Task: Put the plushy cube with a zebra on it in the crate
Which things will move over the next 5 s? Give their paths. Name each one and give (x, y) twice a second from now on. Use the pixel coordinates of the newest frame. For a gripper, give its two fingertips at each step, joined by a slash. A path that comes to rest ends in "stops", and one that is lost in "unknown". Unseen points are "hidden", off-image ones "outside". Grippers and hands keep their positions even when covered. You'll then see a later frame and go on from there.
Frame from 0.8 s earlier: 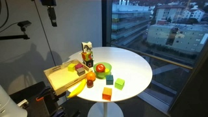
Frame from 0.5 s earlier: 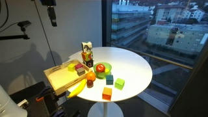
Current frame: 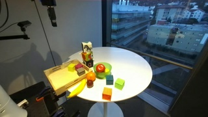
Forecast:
gripper: (55, 27)/(54, 26) (58, 29)/(57, 28) (69, 33)/(64, 31) (78, 39)/(70, 36) (86, 41)/(76, 39) (88, 40)/(79, 38) (88, 40)/(79, 38) (87, 41)/(78, 39) (86, 42)/(78, 40) (85, 41)/(79, 39) (86, 42)/(81, 40)

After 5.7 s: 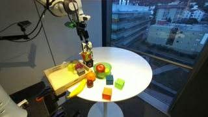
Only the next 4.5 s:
zebra plush cube: (87, 47) (87, 47) (87, 47) (86, 47) (81, 48) (75, 54) (64, 70) (57, 75) stops
gripper: (87, 43)/(82, 41) (88, 44)/(83, 42) (88, 45)/(84, 44) (87, 45)/(85, 45) (81, 46)/(80, 46) (77, 50)/(75, 50) (73, 53)/(66, 52) (67, 50)/(58, 48) (67, 47)/(58, 44) (70, 43)/(62, 40)

